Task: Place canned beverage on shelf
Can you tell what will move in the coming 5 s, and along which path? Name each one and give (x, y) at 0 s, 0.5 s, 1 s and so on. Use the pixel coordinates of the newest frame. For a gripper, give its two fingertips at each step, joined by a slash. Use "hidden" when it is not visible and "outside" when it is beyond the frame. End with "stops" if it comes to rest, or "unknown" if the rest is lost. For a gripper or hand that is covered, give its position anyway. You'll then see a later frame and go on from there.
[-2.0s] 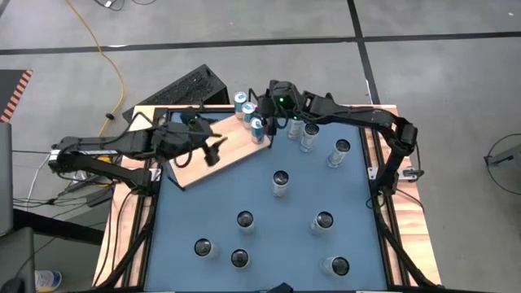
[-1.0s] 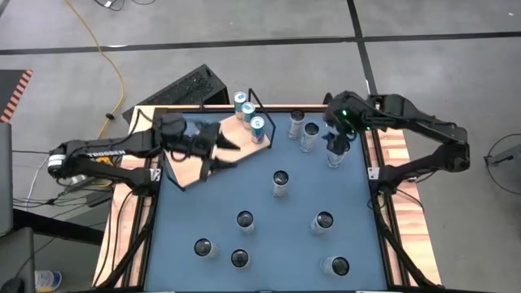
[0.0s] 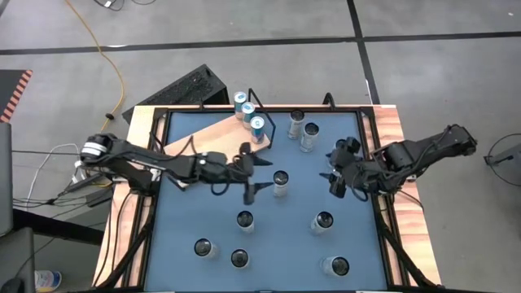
silver can with dark top: (280, 183) (280, 183) (280, 183) (279, 183) (275, 177) hidden hidden hidden (217, 198) (226, 217) (229, 222)
robot's left gripper: (274, 165)/(275, 182) (284, 167)/(286, 185) (283, 171)/(284, 188) (283, 173)/(284, 187) (276, 163)/(282, 175) (249, 149)/(261, 158) (204, 119)/(219, 119) (206, 117)/(222, 122) (224, 122)/(231, 131) (228, 145)/(231, 155) (240, 183)/(240, 200)
robot's right gripper: (320, 174)/(326, 157) (319, 175)/(325, 159) (317, 177)/(323, 161) (316, 178)/(322, 162) (315, 178)/(322, 162) (315, 177)/(322, 161) (315, 177)/(322, 161) (315, 177)/(322, 161) (315, 177)/(322, 161) (313, 179)/(318, 163) (308, 192)/(311, 174)

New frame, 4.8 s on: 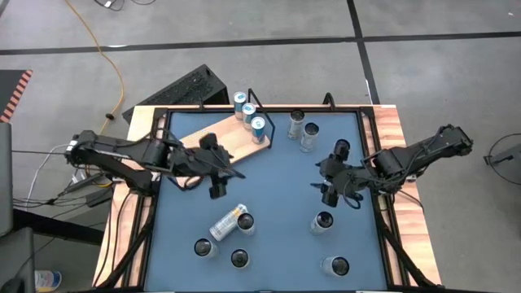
silver can with dark top: (296, 125) (296, 125) (296, 125) (296, 125) (296, 125) (296, 125) (296, 125) (296, 126) (296, 126) (296, 129) (293, 154)
robot's left gripper: (234, 159)/(238, 175) (246, 209)/(243, 227) (247, 205)/(246, 224) (251, 205)/(248, 223) (248, 199)/(247, 218) (244, 196)/(242, 215) (240, 193)/(238, 211) stops
robot's right gripper: (310, 185)/(315, 168) (305, 198)/(308, 181) (287, 207)/(288, 189) (302, 208)/(303, 189) (315, 155)/(326, 140) (302, 116)/(312, 103) (290, 114)/(299, 104) (293, 118)/(303, 108) (295, 120)/(302, 112) (294, 122)/(299, 114) (301, 142)/(301, 131)

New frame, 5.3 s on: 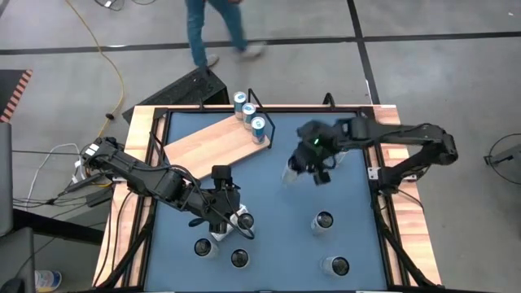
silver can with dark top: (292, 169) (282, 184) (279, 191) stops
robot's left gripper: (241, 189)/(240, 208) (242, 193)/(240, 211) (245, 194)/(243, 212) (257, 178)/(259, 197) (285, 179)/(284, 197) (298, 179)/(296, 197) (265, 158)/(269, 175) (275, 168)/(276, 185) (279, 167)/(281, 187) (282, 179)/(282, 198) (283, 180)/(283, 199)
robot's right gripper: (296, 171)/(292, 161) (283, 195)/(278, 185) (280, 198)/(272, 182) (283, 197)/(276, 179) (317, 211)/(308, 188) (321, 225)/(313, 203) (323, 229)/(317, 207) (321, 228)/(315, 205) (318, 226)/(314, 204) (312, 229)/(308, 207) (311, 230)/(307, 209)

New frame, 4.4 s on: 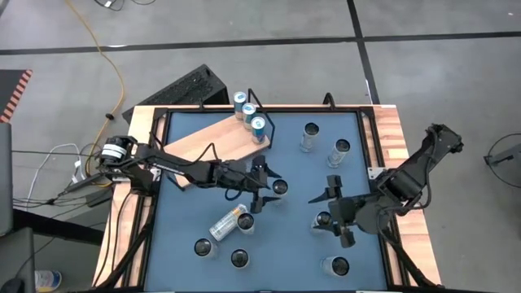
silver can with dark top: (279, 192) (279, 193) (279, 194) (269, 167) (268, 172) (245, 157) (218, 133) (217, 129) stops
robot's left gripper: (282, 177)/(282, 197) (283, 179)/(283, 198) (282, 182)/(283, 196) (267, 156)/(276, 164) (265, 159)/(275, 166) (235, 144)/(248, 147) (215, 122)/(229, 121) (209, 119)/(222, 116) (211, 119)/(224, 117) (211, 119)/(228, 118) (210, 116)/(228, 118)
robot's right gripper: (314, 228)/(309, 206) (311, 230)/(307, 209) (310, 228)/(306, 207) (304, 209)/(307, 188) (303, 204)/(306, 183) stops

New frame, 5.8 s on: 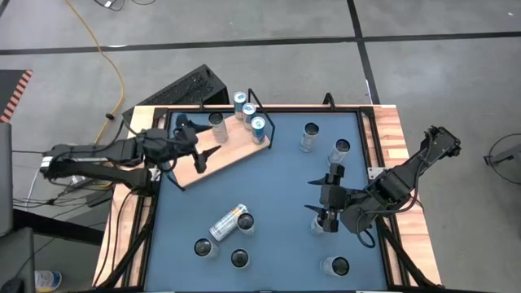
silver can with dark top: (218, 128) (218, 128) (218, 128) (218, 128) (218, 128) (218, 125) (217, 122) (217, 119) (216, 116) (220, 114) (223, 114)
robot's left gripper: (213, 126)/(221, 144) (209, 113)/(218, 129) (206, 111)/(214, 126) (209, 117)/(216, 131) (215, 117)/(222, 130) (216, 118)/(222, 127) (216, 118)/(224, 127) (214, 113)/(223, 121) (212, 109)/(222, 116) (215, 111)/(225, 117) (217, 108)/(228, 113)

